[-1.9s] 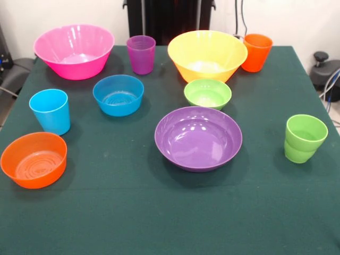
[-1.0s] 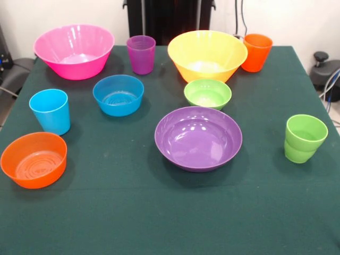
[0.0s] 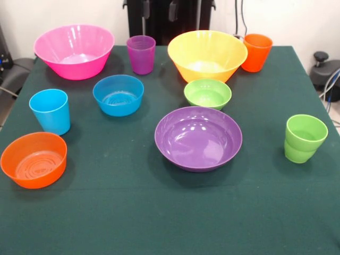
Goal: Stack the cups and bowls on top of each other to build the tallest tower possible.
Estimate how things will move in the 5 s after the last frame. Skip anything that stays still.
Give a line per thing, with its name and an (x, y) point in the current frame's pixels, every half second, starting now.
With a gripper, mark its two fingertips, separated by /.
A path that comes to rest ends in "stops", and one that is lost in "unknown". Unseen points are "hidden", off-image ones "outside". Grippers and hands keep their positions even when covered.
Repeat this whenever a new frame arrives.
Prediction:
gripper: (170, 19)/(150, 17) (156, 31)/(135, 30) (158, 36)/(137, 36) (149, 46)/(128, 47) (141, 66)/(120, 70) (158, 89)/(138, 96) (168, 94)/(150, 103) (169, 93)/(152, 102) (167, 94)/(150, 103) (157, 95)/(140, 105) (148, 88)/(133, 99)

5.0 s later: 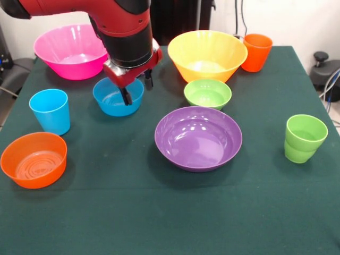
gripper: (149, 88)/(134, 100) (145, 83)/(132, 95) (141, 84)/(128, 96) (139, 82)/(126, 94) (138, 79)/(126, 91) (137, 79)/(125, 91) (137, 79)/(124, 91) (136, 79)/(124, 91) (136, 79)/(123, 91) (133, 79)/(121, 91) (128, 80)/(115, 91)

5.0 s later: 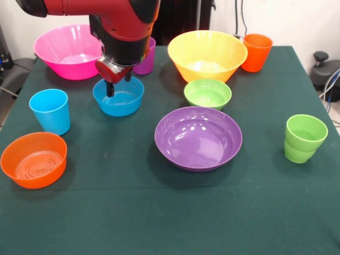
gripper: (127, 80)/(115, 91) (124, 80)/(112, 92) (124, 80)/(112, 92) (130, 81)/(118, 92) (134, 83)/(122, 95) (138, 86)/(127, 98) (139, 87)/(128, 98) (139, 86)/(128, 98) (138, 86)/(127, 98) (136, 85)/(125, 97) (135, 85)/(124, 97)

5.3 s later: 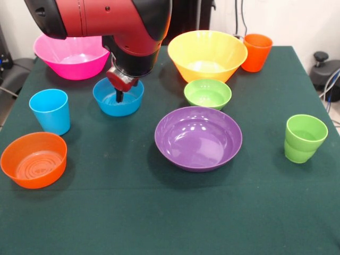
gripper: (135, 85)/(123, 97) (134, 83)/(123, 95) (134, 82)/(123, 94) (134, 82)/(123, 94) (134, 82)/(123, 94) (134, 82)/(123, 94) (134, 82)/(123, 94) (134, 82)/(123, 94) (145, 76)/(134, 89) (172, 77)/(159, 90) (188, 77)/(175, 91)

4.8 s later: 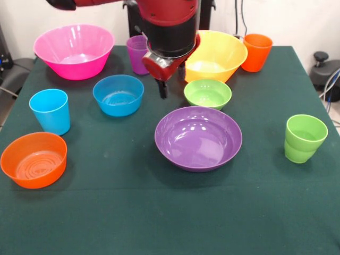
small green bowl: (208, 96) (208, 96) (208, 96) (208, 96) (208, 96) (211, 94) (206, 95) (211, 94) (215, 95) stops
gripper: (182, 78)/(169, 92) (200, 79)/(187, 94) (225, 90)/(215, 104) (211, 92)/(201, 105) (199, 83)/(190, 96) (209, 89)/(202, 101) (213, 93)/(205, 105) (213, 93)/(205, 104) (211, 87)/(203, 99) (211, 83)/(202, 94) (219, 83)/(211, 95)

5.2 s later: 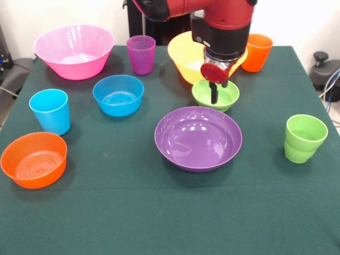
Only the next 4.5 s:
wide purple bowl: (198, 139) (199, 139) (200, 139) (202, 138) (208, 138) (216, 138) (217, 138) (220, 143) (221, 148) (216, 147)
gripper: (226, 86)/(218, 98) (231, 94)/(224, 105) (227, 94)/(221, 106) (227, 95)/(222, 106) (221, 95)/(215, 106) (212, 96)/(207, 107) (211, 98)/(206, 109) (212, 104)/(205, 115) (215, 106)/(208, 116) (219, 105)/(214, 116)

